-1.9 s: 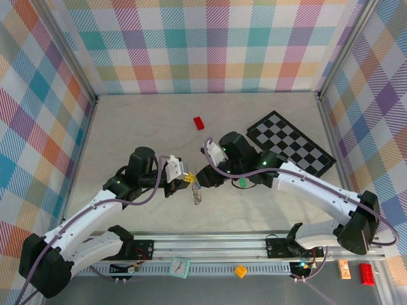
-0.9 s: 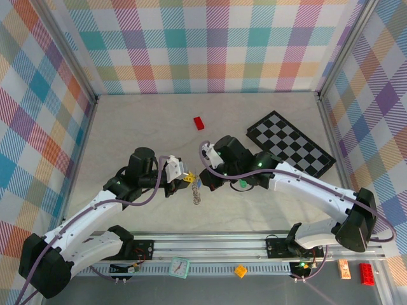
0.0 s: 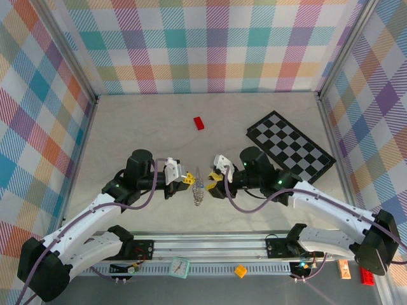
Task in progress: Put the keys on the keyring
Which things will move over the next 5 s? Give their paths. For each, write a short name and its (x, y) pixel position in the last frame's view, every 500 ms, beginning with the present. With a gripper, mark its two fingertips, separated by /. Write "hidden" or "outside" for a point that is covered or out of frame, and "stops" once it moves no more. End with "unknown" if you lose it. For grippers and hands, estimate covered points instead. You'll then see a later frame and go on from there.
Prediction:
robot's right gripper: (206, 188)/(208, 179) (200, 184)/(201, 178) (198, 181)/(198, 177) (198, 182)/(198, 177) (199, 184)/(199, 178) (198, 184)/(198, 181) (197, 185)/(197, 185) (197, 182)/(197, 182) (200, 185)/(200, 176) (204, 190)/(205, 182) (203, 186)/(203, 186)

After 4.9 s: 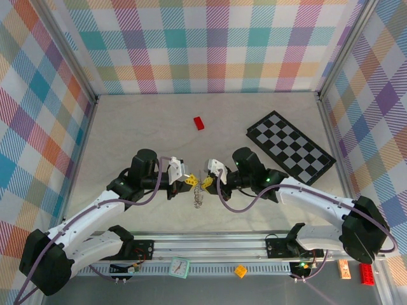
robot's right gripper: (202, 186)/(202, 186) (201, 188)/(201, 186) (205, 188)/(206, 181) (201, 188)/(202, 183) (202, 186)/(202, 186) (201, 184)/(201, 184) (206, 190)/(206, 182) (204, 190)/(205, 185) (209, 194)/(210, 183) (207, 192)/(208, 182) (205, 191)/(206, 184)

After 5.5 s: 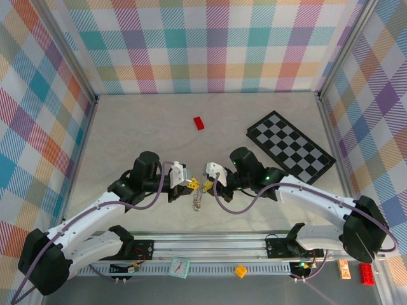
robot's right gripper: (205, 189)/(205, 189) (206, 191)/(207, 184) (203, 189)/(204, 183) (202, 188)/(202, 188) (201, 187)/(201, 187) (205, 191)/(206, 183) (201, 186)/(202, 183) (202, 185)/(202, 185) (200, 187)/(200, 187) (207, 187)/(208, 179) (205, 186)/(205, 185)

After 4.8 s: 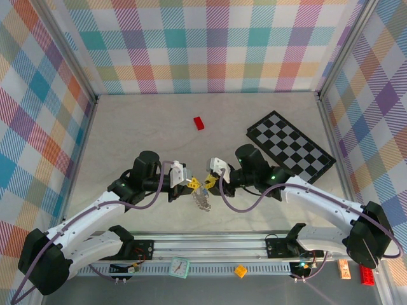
robot's right gripper: (205, 187)/(206, 183) (203, 189)/(204, 184) (203, 189)/(204, 182) (202, 185)/(202, 185) (200, 185)/(200, 185) (203, 188)/(203, 182) (204, 189)/(205, 185) (201, 190)/(201, 189) (206, 194)/(207, 187) (202, 198)/(203, 189) (201, 194)/(202, 190)

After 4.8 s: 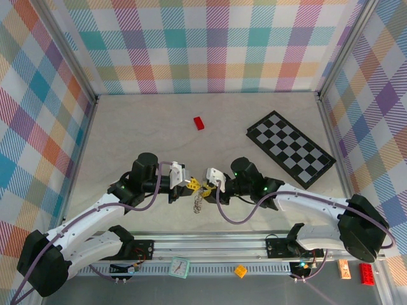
metal keyring plate with small rings: (200, 194) (201, 194) (201, 193) (201, 194) (206, 194) (201, 190) (170, 190) (170, 183) (183, 182) (188, 182) (189, 182)
key with blue tag: (203, 191) (204, 192) (205, 192) (205, 189) (208, 190) (206, 182) (175, 180) (187, 177) (204, 178) (213, 177) (216, 176)
robot's left gripper: (200, 187)/(200, 187) (200, 186)/(200, 186) (200, 186)/(200, 186) (200, 187)/(200, 187) (200, 183)/(200, 189) (192, 168)/(195, 177) (135, 137)/(153, 141) (130, 140)/(148, 141) (135, 142)/(153, 144) (142, 146)/(157, 149) (155, 150)/(169, 154)
robot's right gripper: (201, 195)/(202, 189) (202, 192)/(202, 188) (203, 188)/(203, 188) (205, 185)/(205, 185) (209, 184)/(209, 184) (206, 179)/(206, 179) (171, 178)/(171, 178) (185, 172)/(185, 172) (208, 177)/(208, 177) (216, 175)/(217, 169) (217, 168)/(222, 161)

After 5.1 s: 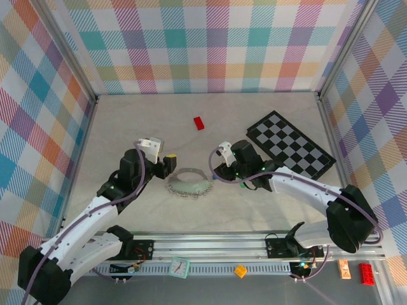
metal keyring plate with small rings: (189, 182) (189, 182) (189, 182) (189, 182) (189, 182) (184, 182) (190, 179) (188, 185) (181, 187) (184, 191) (185, 194)
key with blue tag: (216, 176) (216, 176) (216, 176) (216, 176) (216, 176) (211, 178) (207, 179) (205, 188) (197, 192) (201, 193) (198, 201)
robot's left gripper: (161, 151)/(174, 155) (182, 173)/(192, 175) (190, 186)/(198, 189) (196, 190)/(201, 192) (198, 192)/(198, 192) (192, 190)/(192, 190) (193, 186)/(193, 186) (192, 182)/(192, 182) (181, 179)/(181, 179) (182, 186)/(182, 186) (182, 185)/(182, 185)
robot's right gripper: (216, 170)/(222, 165) (222, 177)/(230, 176) (222, 178)/(228, 178) (222, 179)/(228, 179) (223, 178)/(229, 178) (222, 179)/(228, 178) (220, 179)/(226, 179) (214, 170)/(219, 165) (208, 189)/(209, 179) (200, 192)/(201, 181) (195, 206)/(194, 196)

